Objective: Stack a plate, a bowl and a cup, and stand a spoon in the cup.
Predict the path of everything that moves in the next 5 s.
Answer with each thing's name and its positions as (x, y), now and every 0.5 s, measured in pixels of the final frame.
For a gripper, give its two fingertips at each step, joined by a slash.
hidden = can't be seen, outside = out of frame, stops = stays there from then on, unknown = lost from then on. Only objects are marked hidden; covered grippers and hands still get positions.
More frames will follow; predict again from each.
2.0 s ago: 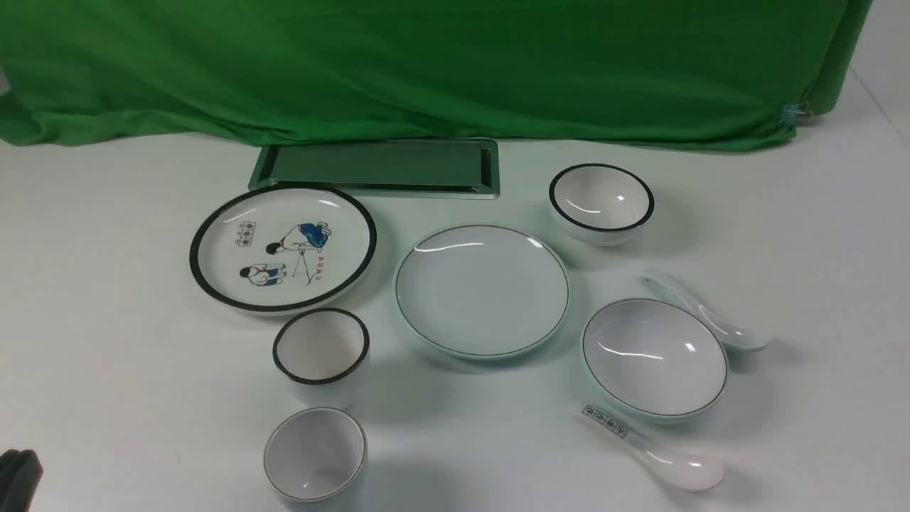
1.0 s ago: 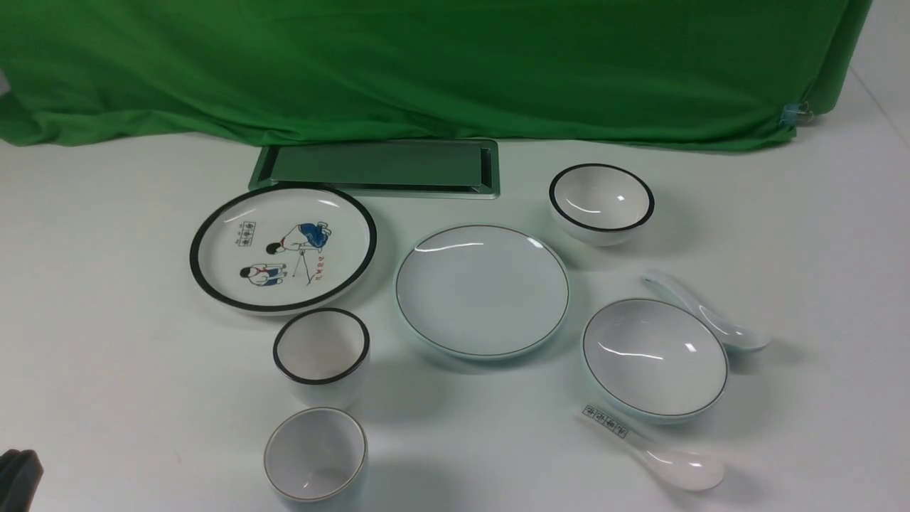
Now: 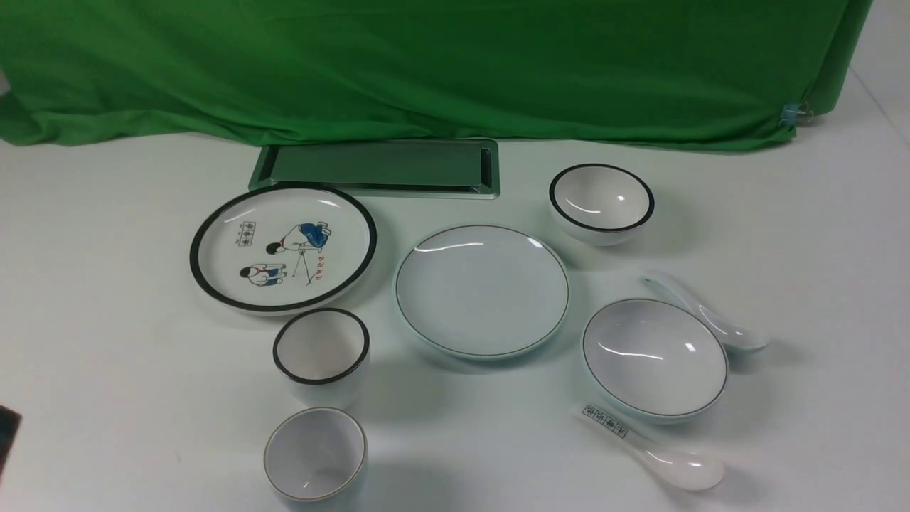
pale blue thin-rimmed bowl: (654, 360) (654, 360) (654, 360) (654, 360) (647, 362) (595, 305) (522, 227) (494, 254) (483, 267) stops
pale blue thin-rimmed cup: (314, 459) (314, 459) (314, 459) (314, 459) (314, 459) (314, 459) (314, 459) (314, 459) (314, 459) (317, 448) (330, 394)
robot's left gripper: (0, 424)/(0, 424) outside outside (157, 276)/(157, 276) (349, 333)/(349, 333) (353, 319)/(353, 319) (343, 326)/(343, 326) (329, 329)/(329, 329) (249, 434)/(259, 444) (261, 413)/(317, 441) (282, 418)/(285, 420)
robot's right gripper: outside outside outside (834, 331)/(840, 328) (685, 379)/(733, 365) (680, 294)/(687, 292) (529, 232)/(536, 230) (513, 249)/(538, 243) (556, 208)/(590, 191) (601, 222)/(635, 199) (623, 239)/(657, 213)

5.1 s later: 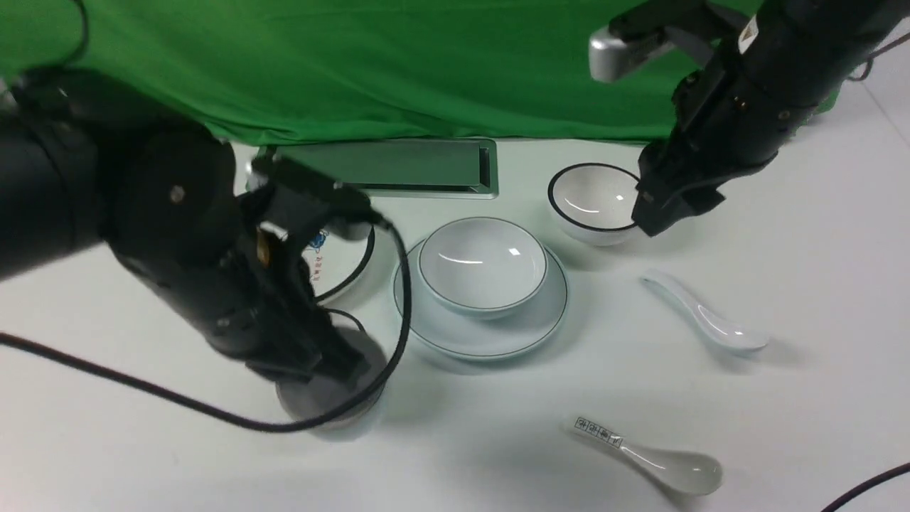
pale blue thin-rimmed cup: (333, 383) (449, 249) (483, 245) stops
plain pale blue ceramic spoon: (707, 314) (707, 314) (707, 314) (707, 308) (708, 299) (708, 289) (634, 262) (560, 236) (486, 209) (472, 210) (472, 210)
robot's left gripper: (302, 370)/(305, 372) (453, 220)/(455, 222) (461, 232)/(464, 234) (437, 161)/(472, 175) (287, 63)/(315, 77) (195, 203)/(198, 205) (217, 270)/(220, 272) (231, 247)/(234, 248) (241, 199)/(245, 200) (205, 226)/(208, 228) (43, 371)/(47, 372)
robot's right gripper: (641, 218)/(676, 190) (693, 163)/(733, 131) (711, 256)/(747, 222) (709, 251)/(755, 222) (640, 314)/(676, 284) (652, 266)/(664, 256) (468, 68)/(483, 58) (448, 118)/(464, 109) (455, 136)/(471, 128) (465, 122)/(491, 109) (631, 95)/(632, 94)

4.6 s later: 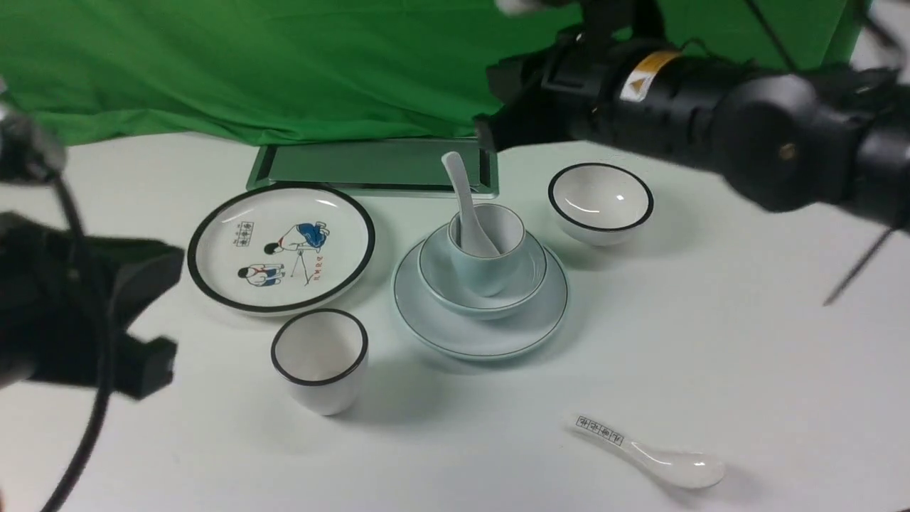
robot's left gripper: (162, 255)/(165, 256) (12, 371)/(16, 373) (5, 369)/(9, 371) (5, 368)/(9, 370) (6, 369)/(10, 371) (7, 369)/(11, 371) (7, 369)/(11, 371) (8, 370)/(12, 372) (19, 366)/(22, 368) (11, 409)/(15, 409) (1, 469)/(4, 469)
robot's right gripper: (495, 70)/(506, 65) (702, 137)/(704, 136) (826, 225)/(832, 219) (834, 231)/(836, 229) (908, 407)/(909, 406) outside outside outside outside outside outside

